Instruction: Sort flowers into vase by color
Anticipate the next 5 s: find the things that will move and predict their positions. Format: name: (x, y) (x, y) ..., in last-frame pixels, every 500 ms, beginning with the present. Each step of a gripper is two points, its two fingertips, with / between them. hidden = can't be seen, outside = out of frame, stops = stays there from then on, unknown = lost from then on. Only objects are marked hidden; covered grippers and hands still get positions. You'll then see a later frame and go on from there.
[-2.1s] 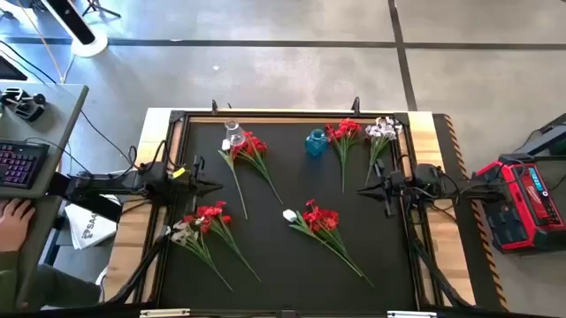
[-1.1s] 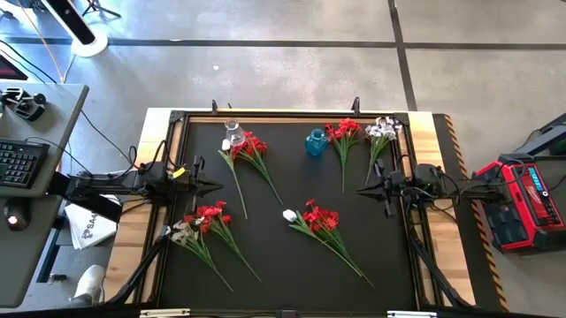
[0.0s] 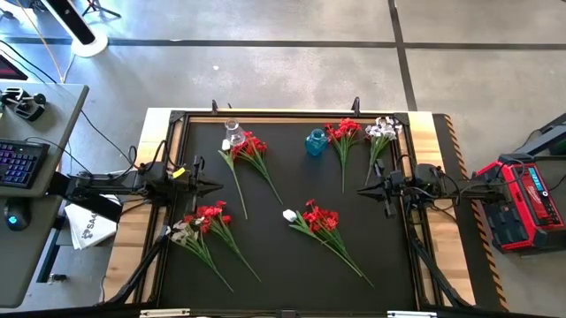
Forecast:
red flower bunch: (343, 143) (343, 143) (343, 143) (343, 143) (343, 143) (343, 143) (343, 143) (343, 143) (343, 148) (343, 170) (343, 174)
right gripper: (356, 191)/(356, 193) (356, 191)/(356, 193) (356, 191)/(356, 193) (357, 190)/(357, 192) (361, 185)/(361, 187) (355, 172)/(355, 175) (339, 166)/(337, 171) (342, 158)/(334, 165) (347, 167)/(340, 170) (349, 186)/(344, 189) (349, 189)/(345, 192)

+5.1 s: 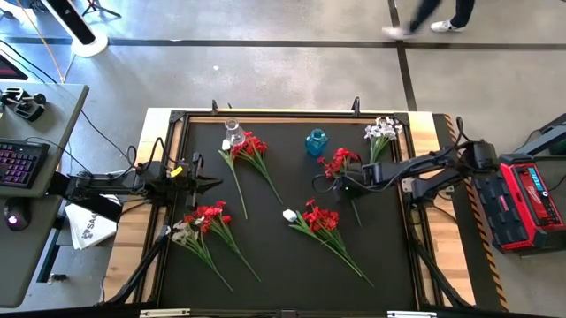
red flower bunch: (343, 174) (339, 169) (327, 155) (334, 121) (322, 102) (318, 103) stops
right gripper: (349, 189)/(345, 192) (346, 185)/(342, 188) (333, 174)/(331, 177) (332, 137)/(330, 140) (319, 117)/(317, 119) (318, 117)/(317, 120) (319, 122)/(317, 125) (320, 126)/(318, 129) (320, 128)/(318, 130) (319, 126)/(317, 129) (317, 123)/(316, 126)

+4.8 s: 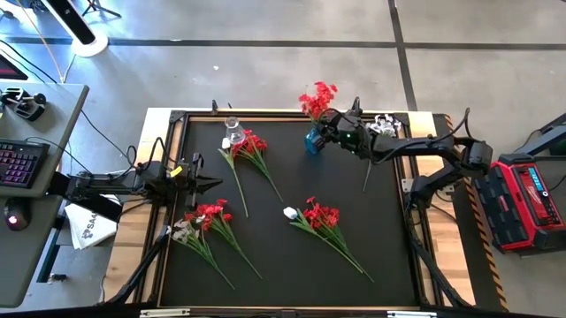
red flower bunch: (317, 107) (316, 104) (313, 109) (312, 110) (310, 113) stops
white tulip: (233, 170) (233, 170) (233, 170) (233, 170) (233, 170) (233, 170) (233, 170) (233, 170) (234, 171) (229, 167) (218, 161)
left gripper: (223, 180)/(223, 182) (223, 180)/(223, 182) (223, 181)/(223, 183) (223, 181)/(223, 183) (223, 181)/(223, 183) (226, 175)/(223, 182) (229, 169)/(223, 181) (232, 164)/(223, 174) (235, 164)/(228, 169) (230, 163)/(226, 165) (221, 159)/(217, 161)
right gripper: (317, 125)/(316, 127) (317, 122)/(316, 125) (315, 126)/(313, 129) (318, 125)/(310, 132) (329, 126)/(317, 140) (318, 146)/(308, 159) (308, 165)/(300, 177) (303, 166)/(295, 177) (302, 166)/(294, 178) (301, 168)/(294, 180) (300, 171)/(294, 185)

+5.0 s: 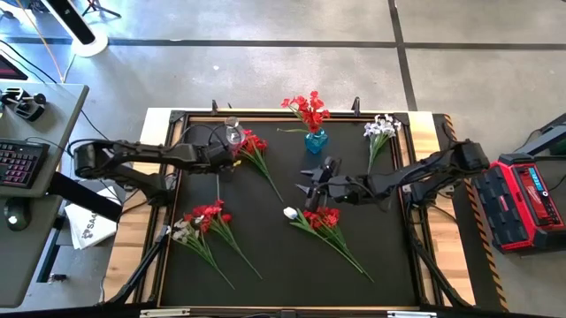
white tulip: (218, 161) (219, 154) (230, 134) (226, 103) (225, 83) (225, 85) (225, 92) (222, 95) stops
left gripper: (221, 159)/(217, 161) (222, 152)/(218, 154) (230, 128)/(231, 132) (224, 97)/(226, 101) (222, 78)/(224, 81) (224, 80)/(226, 84) (227, 96)/(229, 100) (229, 122)/(233, 131) (231, 148)/(236, 161) (237, 156)/(242, 169) (241, 162)/(246, 174)
right gripper: (300, 171)/(294, 185) (305, 170)/(299, 185) (305, 170)/(299, 185) (305, 171)/(299, 185) (305, 171)/(299, 185) (307, 172)/(302, 191) (310, 173)/(307, 198) (314, 174)/(309, 192) (318, 174)/(310, 187) (354, 163)/(344, 172) (375, 153)/(366, 159)

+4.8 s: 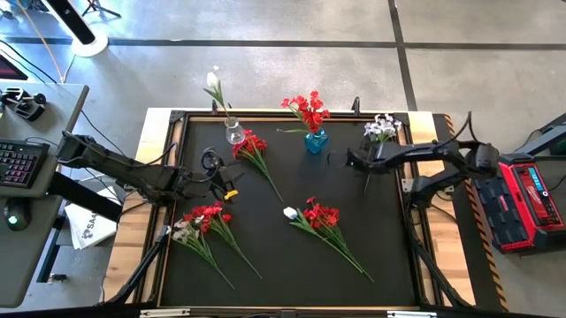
white flower bunch: (378, 141) (376, 131) (374, 120) (359, 118) (320, 171) (301, 203) (281, 190) (274, 184) (272, 185) (270, 187) (268, 190)
left gripper: (241, 162)/(246, 174) (241, 163)/(247, 175) (241, 165)/(247, 176) (247, 176)/(250, 181) (262, 195)/(263, 197) (274, 196)/(271, 206) (281, 187)/(276, 204) (283, 187)/(279, 200) (282, 191)/(280, 197) stops
right gripper: (375, 156)/(364, 163) (375, 148)/(368, 153) (376, 140)/(371, 143) (360, 144)/(356, 147) (323, 185)/(322, 188) (302, 206)/(302, 210) (292, 198)/(292, 201) (288, 195)/(288, 197) (287, 193)/(287, 196) (286, 190)/(286, 198) (287, 187)/(286, 202)

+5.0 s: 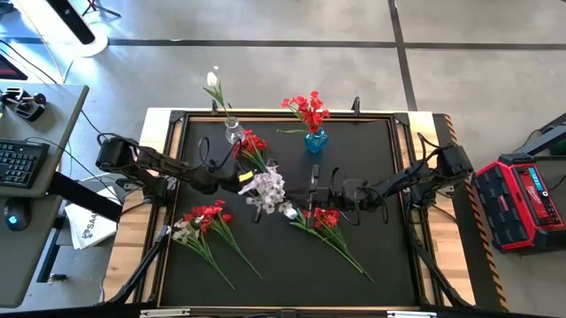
white flower bunch: (268, 190) (259, 170) (203, 119) (215, 92) (218, 94) (216, 93) (206, 91) (200, 90) (206, 91) (214, 96) (213, 98)
left gripper: (280, 193)/(279, 195) (269, 176)/(269, 178) (221, 123)/(223, 125) (225, 102)/(226, 105) (227, 105)/(227, 107) (225, 106)/(226, 108) (218, 105)/(219, 108) (215, 105)/(215, 107) (215, 101)/(218, 107) (205, 89)/(212, 104) (219, 117)/(226, 133)
right gripper: (287, 187)/(286, 202) (299, 181)/(301, 185) (296, 196)/(296, 199) (290, 192)/(290, 194) (290, 192)/(290, 194) (290, 192)/(290, 194) (291, 189)/(290, 196) (293, 183)/(289, 197) (293, 182)/(287, 196) (293, 183)/(287, 197) (279, 175)/(271, 189)

